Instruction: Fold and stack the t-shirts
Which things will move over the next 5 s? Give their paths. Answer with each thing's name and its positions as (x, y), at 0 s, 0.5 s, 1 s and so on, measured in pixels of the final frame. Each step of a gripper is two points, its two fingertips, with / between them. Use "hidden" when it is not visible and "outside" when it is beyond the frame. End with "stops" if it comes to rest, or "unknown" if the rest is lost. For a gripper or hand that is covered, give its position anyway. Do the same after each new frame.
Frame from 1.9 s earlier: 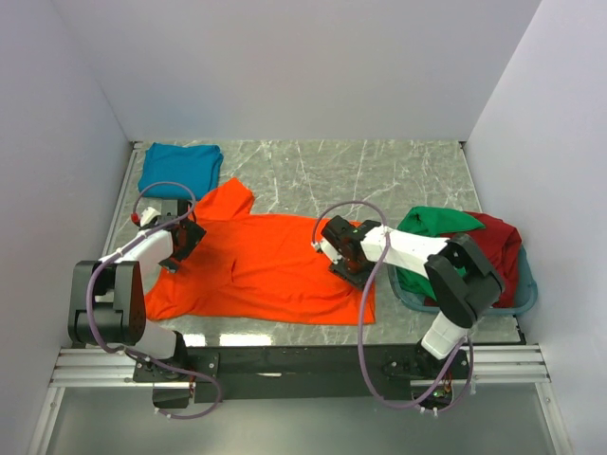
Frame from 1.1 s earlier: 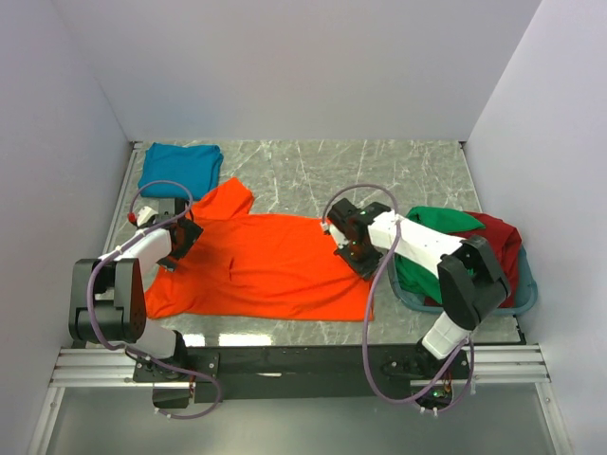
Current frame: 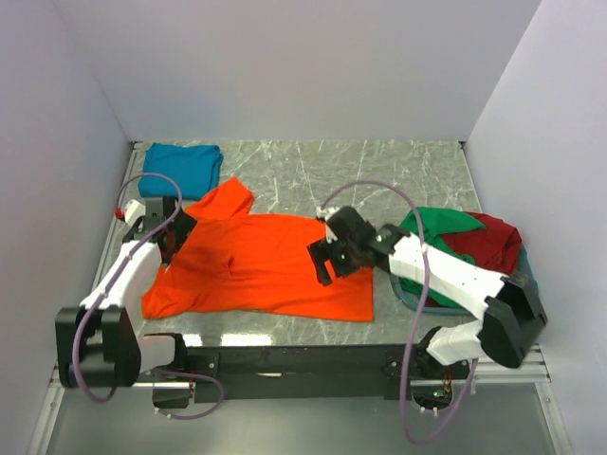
robot's left gripper: (171, 254)/(189, 227) (180, 284)/(199, 258) (176, 300)/(193, 271) (174, 253)/(192, 223) (215, 173)/(236, 156) (226, 189)/(240, 181) (226, 191)/(233, 187) (226, 192)/(226, 192) (214, 190)/(214, 190) (209, 207)/(209, 207) (208, 213)/(208, 213)
robot's right gripper: (320, 279)/(345, 267) (330, 308)/(356, 307) (338, 316)/(364, 319) (331, 274)/(361, 275) (351, 236)/(381, 244) (357, 248)/(387, 255) (359, 247)/(389, 255) (352, 224)/(380, 232) (346, 215)/(366, 221) (355, 222)/(372, 228) (360, 229)/(365, 230)

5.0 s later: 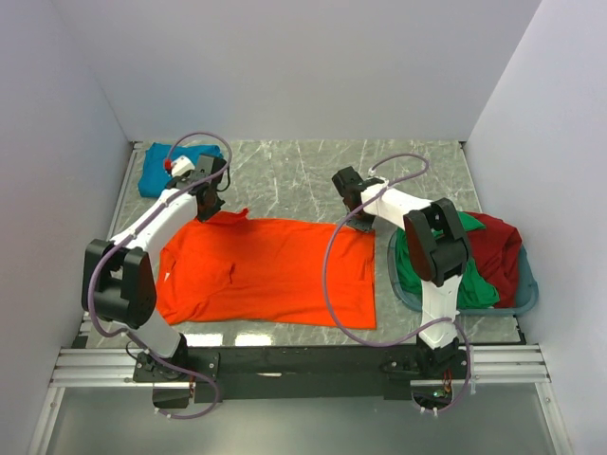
orange t-shirt: (262, 271) (262, 272) (264, 280) (264, 284) stops
robot's left gripper: (208, 213)/(208, 213) (203, 215)/(203, 215) (192, 242)/(192, 242) (178, 260)/(178, 260) (179, 288)/(179, 288) (185, 307)/(188, 300) (176, 293)/(194, 260) (173, 260)/(188, 240) (168, 260)/(178, 245) (169, 250)/(171, 245) (157, 251)/(157, 251)
robot's right gripper: (360, 229)/(365, 230) (361, 227)/(361, 227) (360, 232)/(360, 232) (361, 233)/(361, 233) (361, 241)/(361, 241) (359, 248)/(368, 249) (341, 240)/(368, 243) (322, 259)/(348, 259) (322, 266)/(348, 265) stops

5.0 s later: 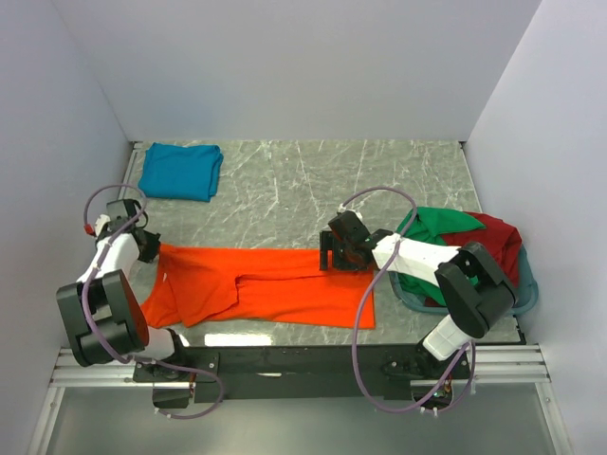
orange t-shirt: (262, 286) (260, 283) (260, 283) (265, 281) (281, 272) (298, 252) (297, 241) stops
robot's left gripper: (156, 251)/(156, 251) (131, 250)/(141, 226) (165, 260)/(181, 230) (192, 281)/(209, 254) (235, 238)/(256, 218) (285, 183)/(305, 166) (292, 173)/(309, 154) (259, 153)/(282, 133) (229, 289)/(256, 271) (237, 316)/(255, 303) (250, 316)/(255, 313)
robot's right gripper: (322, 266)/(348, 266) (321, 263)/(348, 263) (321, 249)/(349, 249) (315, 261)/(341, 260) (314, 297)/(340, 292) (297, 327)/(322, 317) (297, 324)/(323, 313) (301, 314)/(322, 306) (309, 321)/(319, 317) (310, 320)/(316, 317) (313, 318)/(315, 318)

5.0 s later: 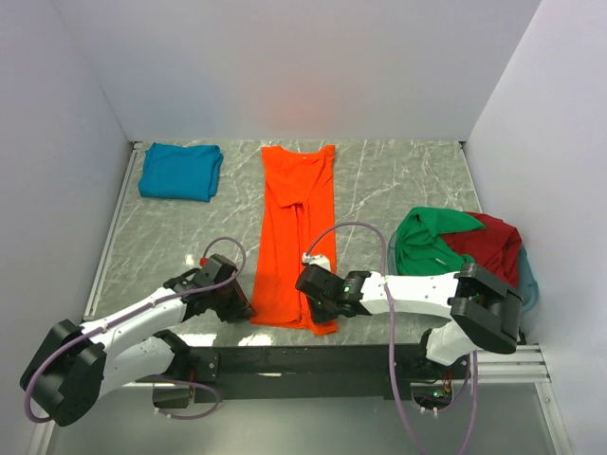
orange t-shirt: (295, 239) (295, 239) (294, 241) (294, 241) (294, 242) (294, 244) (293, 252) (296, 225) (296, 219) stops
robot's left gripper: (250, 316)/(255, 313) (255, 315)/(255, 315) (252, 318)/(252, 318) (252, 319)/(252, 319) (252, 320)/(252, 320) (251, 322)/(251, 322) (250, 326)/(250, 326) (272, 261)/(272, 261) (262, 225)/(262, 225) (264, 215)/(264, 215) (265, 216)/(265, 215)
robot's right gripper: (313, 318)/(315, 318) (310, 315)/(310, 315) (297, 317)/(297, 317) (285, 315)/(300, 310) (322, 330)/(337, 329) (324, 332)/(324, 332) (320, 338)/(320, 338) (322, 275)/(322, 275) (333, 238)/(333, 238) (330, 227)/(330, 227) (330, 222)/(330, 222)

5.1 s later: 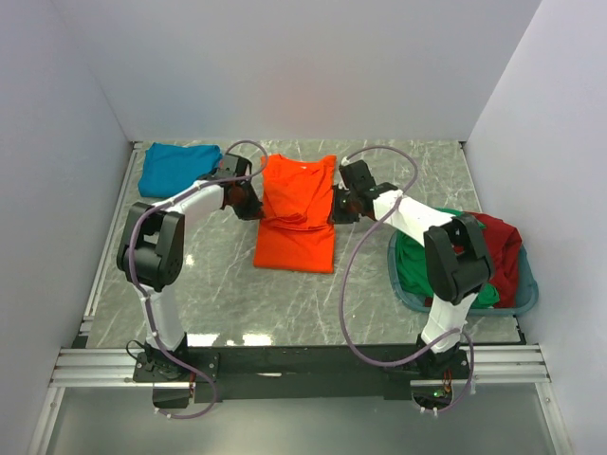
robot's left gripper: (262, 217)/(265, 215) (244, 229)/(269, 214) (231, 265)/(255, 248) (261, 249)/(284, 236) (268, 254)/(289, 240) (260, 254)/(284, 241) (236, 262)/(261, 248) (232, 272)/(258, 257) (236, 272)/(259, 258) (255, 266)/(261, 263) (261, 264)/(261, 264)
robot's right gripper: (329, 221)/(329, 221) (317, 222)/(339, 224) (298, 247)/(321, 244) (291, 240)/(315, 237) (288, 209)/(312, 210) (298, 174)/(323, 176) (314, 238)/(340, 239) (268, 209)/(292, 209) (293, 201)/(319, 202) (317, 257)/(341, 259) (316, 272)/(332, 273)

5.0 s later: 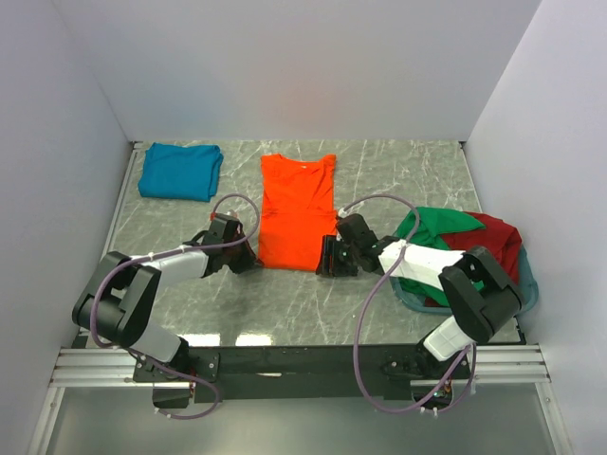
orange t-shirt: (297, 214) (296, 216) (290, 241) (287, 269) (282, 270) (281, 266) (283, 262) (290, 255) stops
robot's left gripper: (261, 264)/(261, 264) (260, 264)/(260, 264) (241, 283)/(241, 283) (220, 283)/(220, 283) (214, 270)/(214, 270) (230, 240)/(230, 240) (247, 215)/(247, 215) (266, 205)/(266, 205) (252, 211)/(278, 198) (258, 226)/(285, 213) (258, 244)/(284, 231)
robot's right gripper: (317, 272)/(332, 273) (327, 270)/(327, 270) (315, 298)/(315, 298) (300, 331)/(300, 331) (303, 314)/(303, 314) (315, 285)/(315, 285) (324, 262)/(324, 262) (332, 247)/(332, 247) (333, 236)/(351, 242) (309, 248)/(330, 251) (305, 262)/(326, 267)

